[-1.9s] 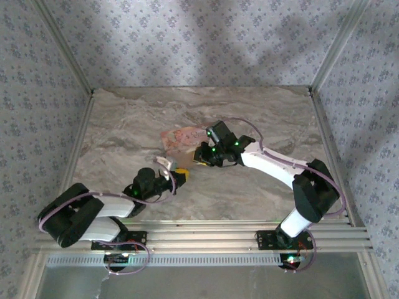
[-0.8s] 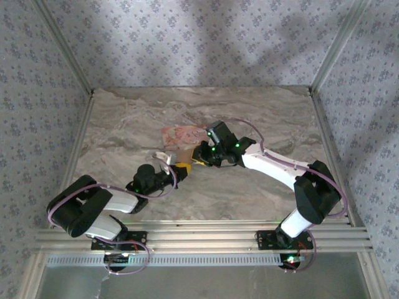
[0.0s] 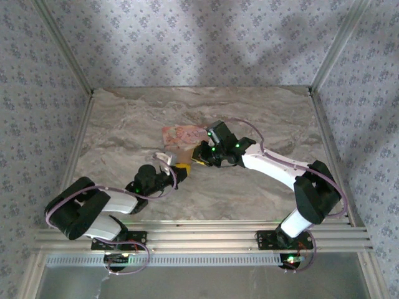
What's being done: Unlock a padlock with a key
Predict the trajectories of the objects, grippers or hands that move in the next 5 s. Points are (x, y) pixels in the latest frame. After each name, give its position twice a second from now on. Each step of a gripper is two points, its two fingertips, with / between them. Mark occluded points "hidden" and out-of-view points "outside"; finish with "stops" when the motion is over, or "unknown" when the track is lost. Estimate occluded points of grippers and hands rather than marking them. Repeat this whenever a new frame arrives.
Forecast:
small silver padlock: (193, 161) (193, 161) (193, 161) (194, 161) (194, 161) (195, 162) (196, 163) (194, 164) (184, 161) (178, 160) (176, 157)
small silver key: (190, 165) (190, 164) (190, 164) (191, 164) (193, 164) (193, 165) (194, 165) (192, 166) (182, 160) (175, 158) (173, 155)
robot's left gripper: (189, 166)/(189, 166) (188, 165)/(188, 166) (189, 165)/(189, 165) (189, 165)/(190, 165) (192, 165)/(192, 165) (192, 165)/(192, 165) (194, 166)/(195, 166) (192, 165)/(192, 166) (183, 162)/(183, 162) (170, 157)/(171, 157) (170, 155)/(170, 155)
robot's right gripper: (194, 158)/(197, 159) (194, 158)/(197, 159) (194, 158)/(197, 159) (194, 158)/(196, 159) (196, 159)/(198, 160) (197, 161)/(200, 163) (197, 163)/(200, 164) (197, 163)/(199, 165) (193, 173)/(203, 175) (188, 155)/(196, 154) (177, 157)/(182, 157)

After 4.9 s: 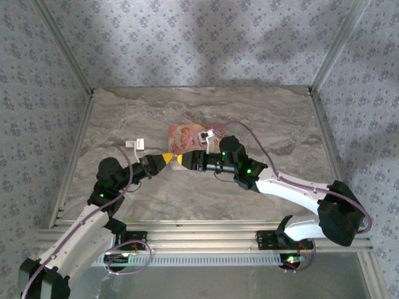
small silver padlock: (176, 157) (175, 156) (176, 163) (185, 175) (188, 180) (189, 179) (188, 178) hidden hidden hidden hidden
small silver key: (173, 155) (173, 154) (174, 166) (182, 175) (185, 178) (187, 178) (188, 178) (177, 179) (173, 186) stops
robot's left gripper: (170, 155)/(170, 155) (170, 155)/(170, 155) (170, 167)/(172, 169) (179, 175)/(180, 178) (185, 178)/(186, 181) (187, 178)/(187, 179) (186, 177)/(186, 177) (174, 182)/(174, 182) (171, 188)/(171, 189) stops
robot's right gripper: (179, 158)/(184, 157) (175, 156)/(176, 155) (180, 160)/(180, 160) (194, 177)/(194, 177) (192, 178)/(192, 178) (191, 177)/(191, 177) (190, 177)/(194, 171) (201, 173)/(213, 170) (197, 170)/(209, 168) (195, 166)/(205, 166) (199, 163)/(203, 163)

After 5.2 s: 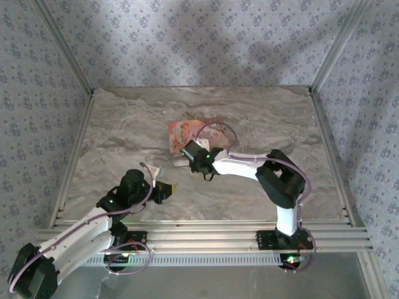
small silver key: (176, 185) (186, 182) (191, 174) (193, 168) (195, 166) (196, 166) (197, 166) stops
robot's left gripper: (174, 187)/(174, 187) (185, 183)/(185, 183) (191, 173)/(191, 174) (191, 168)/(191, 168) (194, 168)/(194, 168) (195, 166)/(195, 166) (195, 166)/(196, 166) stops

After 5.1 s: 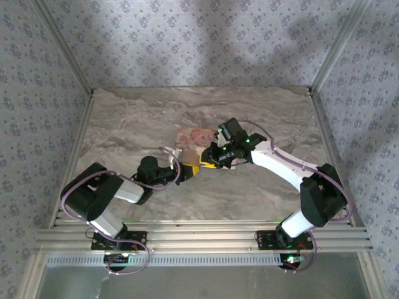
small silver padlock: (201, 164) (201, 163) (200, 162) (199, 162) (198, 161) (197, 160) (196, 161) (194, 160) (194, 160) stops
small silver key: (199, 167) (199, 166) (198, 165) (197, 164) (197, 163) (197, 163) (195, 163) (192, 159) stops
robot's left gripper: (198, 167)/(198, 167) (198, 165)/(198, 165) (197, 166)/(197, 166) (196, 163)/(196, 163) (197, 163)/(197, 163) (196, 163)/(196, 163) (193, 163)/(193, 163) (190, 158)/(190, 158) (187, 157)/(187, 157) (191, 160)/(191, 160) (191, 157)/(191, 157)

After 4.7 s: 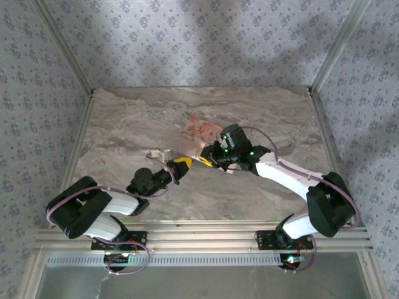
small silver padlock: (194, 158) (191, 157) (184, 159) (178, 162) (178, 163) (177, 162) (180, 164) (189, 169) stops
small silver key: (192, 159) (188, 158) (181, 159) (176, 162) (176, 162) (175, 161) (175, 163) (179, 168) (185, 169) (189, 171) (189, 171)
robot's left gripper: (190, 159)/(190, 159) (191, 155)/(192, 155) (180, 157)/(180, 157) (173, 162)/(173, 162) (174, 161)/(174, 161) (173, 160)/(173, 160) (173, 162)/(174, 162) (176, 166)/(178, 168) (185, 168)/(186, 171) stops
robot's right gripper: (201, 157)/(203, 159) (205, 157)/(207, 159) (205, 174)/(210, 175) (189, 170)/(199, 170) (179, 163)/(185, 163) (177, 160)/(178, 160) (178, 162)/(178, 162) (192, 165)/(192, 165) stops

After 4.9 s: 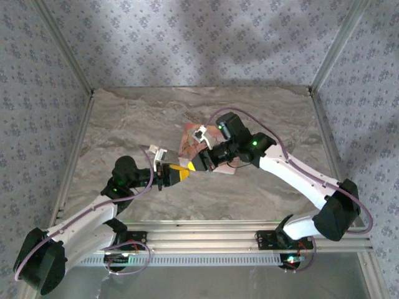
small silver padlock: (188, 169) (188, 169) (188, 170) (188, 171) hidden hidden hidden hidden hidden (198, 168) (198, 167)
small silver key: (189, 171) (189, 171) (189, 172) (186, 175) (179, 177) (176, 181) (176, 181) (177, 181) (180, 180) (185, 177) (190, 174)
robot's left gripper: (188, 171)/(188, 172) (187, 170)/(188, 172) (187, 170)/(188, 171) (184, 173)/(184, 173) (174, 181)/(175, 181) (172, 184)/(173, 184) (172, 184)/(172, 184) (172, 184)/(173, 184) (180, 182)/(180, 182) (183, 178)/(183, 178) (187, 177)/(187, 177)
robot's right gripper: (190, 167)/(190, 167) (190, 167)/(190, 167) (190, 168)/(190, 168) (193, 165)/(201, 160) (205, 175)/(218, 173) (203, 169)/(215, 169) (204, 166)/(214, 166) (206, 164)/(210, 164) (205, 166)/(208, 166) (200, 166)/(204, 167) (203, 166)/(205, 168)

